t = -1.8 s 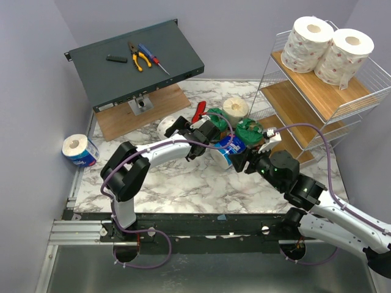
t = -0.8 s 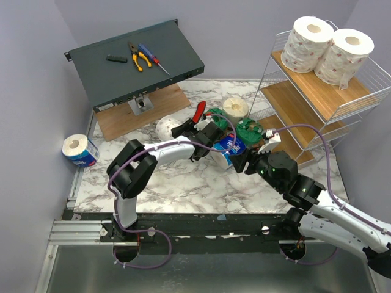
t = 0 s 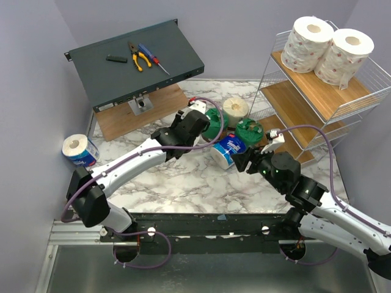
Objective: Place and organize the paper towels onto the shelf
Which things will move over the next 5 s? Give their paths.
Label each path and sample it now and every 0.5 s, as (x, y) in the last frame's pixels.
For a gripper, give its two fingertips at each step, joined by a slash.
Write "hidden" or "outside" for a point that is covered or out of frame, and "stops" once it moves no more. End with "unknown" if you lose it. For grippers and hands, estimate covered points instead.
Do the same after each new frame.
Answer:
white floral paper towel roll: hidden (200, 164) (199, 170) (199, 172) (199, 172) (199, 172) (199, 172) (199, 172) (223, 136) (248, 100) (286, 80)
robot's left gripper: (175, 129)/(181, 131) (186, 151)/(191, 153) (187, 160)/(196, 162) (176, 151)/(194, 153) (153, 161)/(173, 155) (149, 168)/(166, 160) (148, 168)/(165, 159) (148, 167)/(165, 158) (150, 166)/(166, 158) (154, 162)/(170, 154) (164, 143)/(178, 136)
robot's right gripper: (232, 154)/(244, 152) (235, 154)/(246, 153) (234, 155)/(246, 153) (227, 159)/(239, 157) (197, 159)/(209, 152) (188, 176)/(199, 166) (188, 177)/(198, 168) (190, 176)/(195, 171) (194, 163)/(199, 158) (234, 105)/(242, 102) (281, 76)/(291, 75)

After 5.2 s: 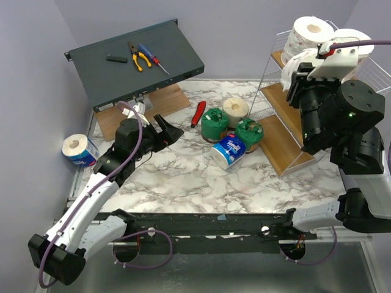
white floral paper towel roll: (305, 72) (333, 74) (305, 68) (274, 60) (263, 58) (301, 68) (319, 73) (316, 76) (311, 81) (309, 84) (313, 86)
robot's left gripper: (168, 138)/(182, 131) (178, 137)/(192, 130) (182, 139)/(196, 133) (182, 139)/(196, 133) (180, 140)/(194, 134) (184, 137)/(198, 132) (192, 140)/(206, 135) (208, 111)/(221, 116) (247, 88)/(257, 114) (285, 80)/(297, 112) (290, 76)/(305, 105)
robot's right gripper: (296, 72)/(307, 72) (319, 69)/(330, 70) (292, 65)/(303, 65) (247, 51)/(259, 50) (242, 63)/(253, 62) (301, 67)/(313, 68) (309, 70)/(322, 71) (306, 71)/(319, 73) (303, 76)/(316, 78) (301, 79)/(314, 81) (302, 81)/(315, 82)

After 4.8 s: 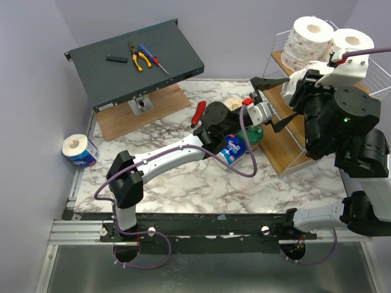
white floral paper towel roll: (310, 85) (317, 87) (319, 84) (321, 82) stops
robot's left gripper: (287, 78)/(301, 108) (295, 79)/(310, 108) (299, 79)/(315, 107) (299, 74)/(317, 102) (300, 74)/(318, 102) (302, 70)/(320, 96) (298, 75)/(315, 102) (257, 78)/(279, 103) (207, 101)/(227, 110) (199, 106)/(219, 113) (172, 106)/(196, 110)
robot's right gripper: (301, 80)/(313, 82) (302, 85)/(315, 87) (301, 82)/(326, 85) (308, 71)/(341, 79) (302, 72)/(333, 79) (309, 82)/(335, 85) (301, 84)/(327, 87) (296, 87)/(313, 89) (279, 97)/(286, 98) (294, 95)/(303, 98) (213, 105)/(230, 102)

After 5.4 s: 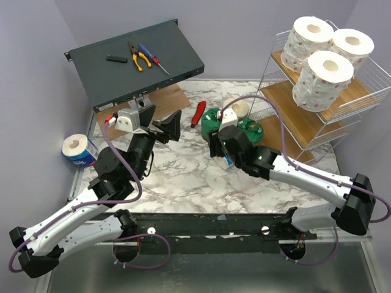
white floral paper towel roll: (323, 81) (323, 81) (323, 81) (326, 80) (333, 80) (336, 80) (340, 80) (343, 81) stops
robot's left gripper: (157, 105)/(181, 110) (223, 92)/(240, 109) (273, 86)/(283, 102) (299, 87)/(305, 102) (306, 85)/(313, 98) (310, 84)/(317, 97) (319, 91)/(325, 104) (304, 86)/(310, 99) (308, 62)/(313, 69) (312, 73)/(318, 77) (318, 77)/(324, 82)
robot's right gripper: (209, 142)/(223, 138) (210, 175)/(221, 171) (211, 182)/(221, 179) (211, 180)/(220, 177) (212, 179)/(221, 176) (213, 179)/(221, 176) (213, 180)/(222, 178) (214, 180)/(222, 177) (216, 181)/(223, 178) stops

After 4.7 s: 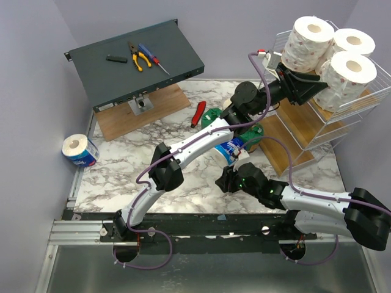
blue wrapped paper roll: (228, 151) (228, 151) (228, 151) (228, 151) (228, 151) (228, 151) (228, 151) (228, 151) (228, 151) (226, 152) (219, 154)
robot's left gripper: (318, 77)/(324, 82) (318, 78)/(324, 82) (296, 72)/(304, 80) (223, 68)/(241, 78) (180, 125)/(204, 128) (164, 151)/(186, 150) (167, 154)/(188, 153) (177, 158)/(196, 158) (187, 161)/(202, 161) stops
robot's right gripper: (216, 181)/(223, 179) (216, 182)/(224, 179) (217, 181)/(225, 178) (216, 179)/(227, 176) (212, 162)/(226, 158) (214, 151)/(230, 150) (222, 132)/(238, 134) (224, 132)/(239, 133) (229, 146)/(246, 147) (231, 143)/(247, 147) (220, 154)/(233, 155)

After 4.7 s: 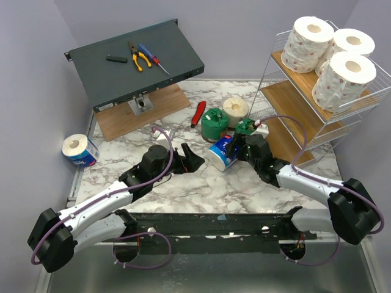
blue wrapped paper roll: (223, 153) (216, 155) (209, 157) (205, 158) (203, 158) (201, 159) (200, 158) (198, 158) (202, 157) (206, 161) (206, 166)
robot's left gripper: (188, 160)/(204, 160) (188, 161)/(204, 160) (182, 163)/(198, 161) (181, 164)/(197, 163) (182, 165)/(197, 164) (182, 165)/(196, 164) (182, 166)/(195, 166) (181, 168)/(194, 167) (180, 168)/(193, 167) (179, 167)/(193, 166) (180, 165)/(193, 164)
robot's right gripper: (227, 146)/(242, 149) (211, 162)/(224, 162) (212, 153)/(226, 154) (211, 156)/(223, 157) (206, 160)/(215, 160) (205, 162)/(214, 163) (204, 163)/(210, 163) (202, 162)/(209, 163) (206, 161)/(209, 161) (212, 165)/(217, 163) (204, 174)/(212, 169)

